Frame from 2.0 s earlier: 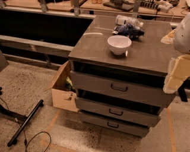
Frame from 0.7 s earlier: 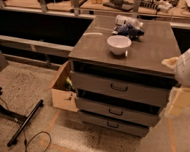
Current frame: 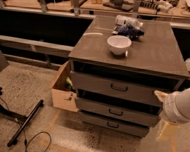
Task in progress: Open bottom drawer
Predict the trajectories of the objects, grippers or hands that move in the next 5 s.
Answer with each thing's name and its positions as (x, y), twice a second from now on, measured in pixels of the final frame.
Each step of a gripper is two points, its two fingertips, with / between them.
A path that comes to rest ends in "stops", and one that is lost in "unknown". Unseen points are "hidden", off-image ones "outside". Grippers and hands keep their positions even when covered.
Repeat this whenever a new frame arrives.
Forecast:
white robot gripper with yellow fingers: (155, 92)/(159, 139) (155, 91)/(158, 139) (157, 94)/(156, 141) (150, 103)/(147, 145) (143, 112)/(140, 151) (143, 112)/(140, 151) (142, 113)/(138, 151) (135, 119)/(130, 151) (127, 124)/(125, 151) (127, 125)/(124, 151) (127, 125)/(123, 151)

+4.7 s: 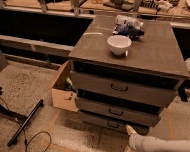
grey drawer with black handle: (114, 123) (114, 123) (114, 123) (114, 123) (114, 123) (114, 123) (114, 123) (114, 124) (113, 125) (113, 127) (113, 128)
white robot gripper with yellow fingers: (126, 125)/(123, 151) (128, 125)/(123, 151) (128, 126)/(122, 151) (127, 124)/(121, 149) (126, 122)/(121, 146) (125, 121)/(120, 142) (122, 121)/(119, 135) (121, 122)/(119, 130) (120, 124)/(119, 129) (120, 125)/(118, 133) (120, 128)/(118, 138)

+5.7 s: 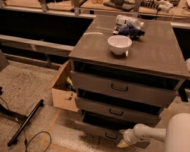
grey drawer with black handle: (113, 130) (113, 130) (113, 130) (113, 130) (113, 130) (113, 130) (113, 130) (112, 131) (112, 132) (111, 133) (111, 134)
white robot gripper with yellow fingers: (119, 131)/(118, 146) (121, 131)/(119, 147) (121, 133)/(120, 140) (121, 132)/(121, 134) (121, 129)/(121, 130) (122, 128)/(121, 130) (122, 130)/(121, 131) (122, 132)/(121, 133) (122, 134)/(121, 135) (122, 137)/(122, 138) (122, 139)/(122, 141)

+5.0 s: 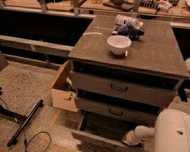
grey drawer with black handle: (111, 134) (111, 135) (110, 136) (110, 136) (110, 136) (110, 136) (110, 136) (110, 136) (110, 136) (110, 137) (110, 139)
white robot gripper with yellow fingers: (122, 139)/(122, 141) (121, 142)/(121, 143) (121, 144)/(121, 145) (121, 144)/(120, 145) (119, 144)/(119, 145) (117, 142)/(117, 143) (115, 138)/(115, 140) (115, 138)/(115, 139) (116, 139)/(115, 141) (117, 143)/(116, 145) (117, 147)/(117, 149)

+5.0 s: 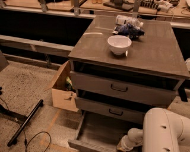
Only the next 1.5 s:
white robot gripper with yellow fingers: (117, 147)/(117, 149) (118, 149)/(118, 150) (119, 151)/(119, 151) (120, 151)/(119, 151)

